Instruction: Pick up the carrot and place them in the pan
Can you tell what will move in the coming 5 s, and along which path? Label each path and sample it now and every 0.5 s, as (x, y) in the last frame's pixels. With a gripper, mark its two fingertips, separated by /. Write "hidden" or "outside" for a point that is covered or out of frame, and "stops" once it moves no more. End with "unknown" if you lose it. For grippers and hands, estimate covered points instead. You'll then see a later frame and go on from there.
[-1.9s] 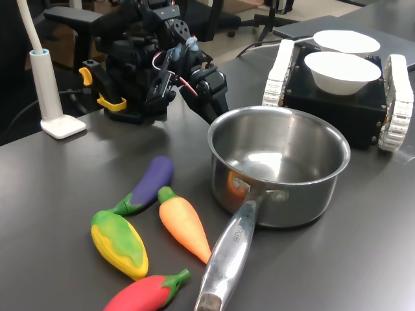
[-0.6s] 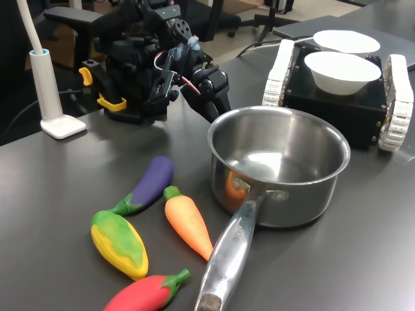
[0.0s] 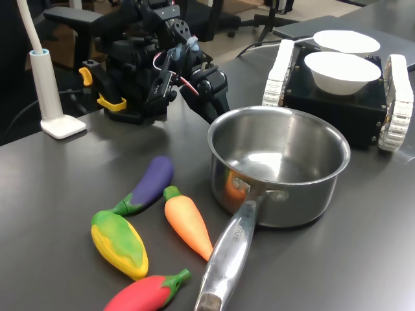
black robot gripper: (226, 134)/(230, 132) (223, 136)/(227, 134) (215, 124)/(218, 123) (209, 110)/(212, 109) (203, 86)/(206, 86) (194, 52)/(197, 51) (192, 38)/(195, 36) (187, 34)/(190, 32) (180, 50)/(184, 49) (171, 80)/(174, 78) (158, 128)/(161, 128)

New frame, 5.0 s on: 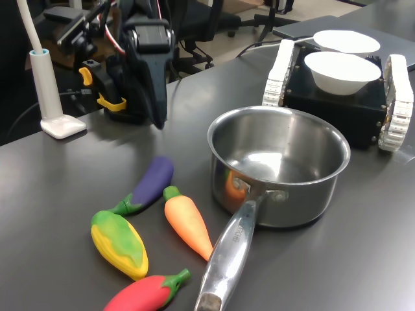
black robot gripper: (158, 128)/(161, 128) (157, 144)/(169, 137) (154, 159)/(174, 148) (148, 173)/(174, 160) (145, 182)/(178, 166) (145, 186)/(187, 168) (143, 194)/(198, 171) (142, 201)/(203, 175) (142, 208)/(208, 179) (156, 218)/(218, 193) (159, 225)/(216, 204)

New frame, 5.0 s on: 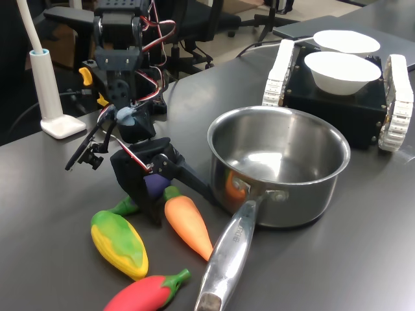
orange toy carrot: (187, 222) (187, 222) (187, 222) (188, 222) (188, 221) (186, 219) (185, 218) (178, 210) (169, 185) (166, 148) (178, 107)
black robot gripper: (159, 225)/(216, 204) (159, 226)/(213, 207) (160, 227)/(211, 211) (168, 231)/(206, 221) (176, 229)/(198, 226) (180, 224)/(191, 226) (177, 223)/(189, 225) (169, 215)/(180, 217) (162, 190)/(171, 190) (160, 154)/(167, 153) (171, 113)/(178, 111)

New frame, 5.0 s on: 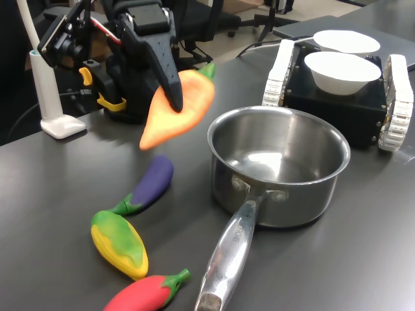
orange toy carrot: (178, 107) (213, 65) (243, 54) (272, 51) (295, 54) (290, 72) (288, 89) (285, 105) (293, 131) (300, 159) (293, 172)
black robot gripper: (171, 113)/(178, 111) (203, 73)/(212, 70) (233, 60)/(243, 58) (263, 57)/(274, 54) (286, 61)/(298, 57) (281, 79)/(292, 76) (279, 96)/(290, 93) (276, 112)/(287, 110) (280, 122)/(298, 110) (285, 120)/(316, 87) (285, 108)/(321, 58)

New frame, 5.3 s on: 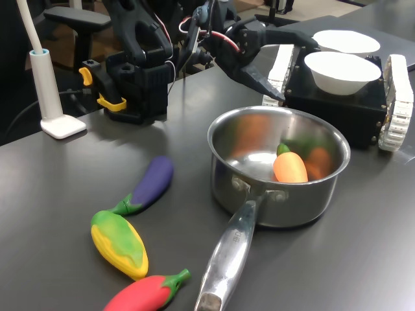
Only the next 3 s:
black robot gripper: (285, 100)/(318, 46) (281, 82)/(295, 64) (272, 54)/(274, 50) (261, 45)/(264, 41) (250, 69)/(252, 65) (238, 92)/(241, 89) (224, 132)/(228, 130)

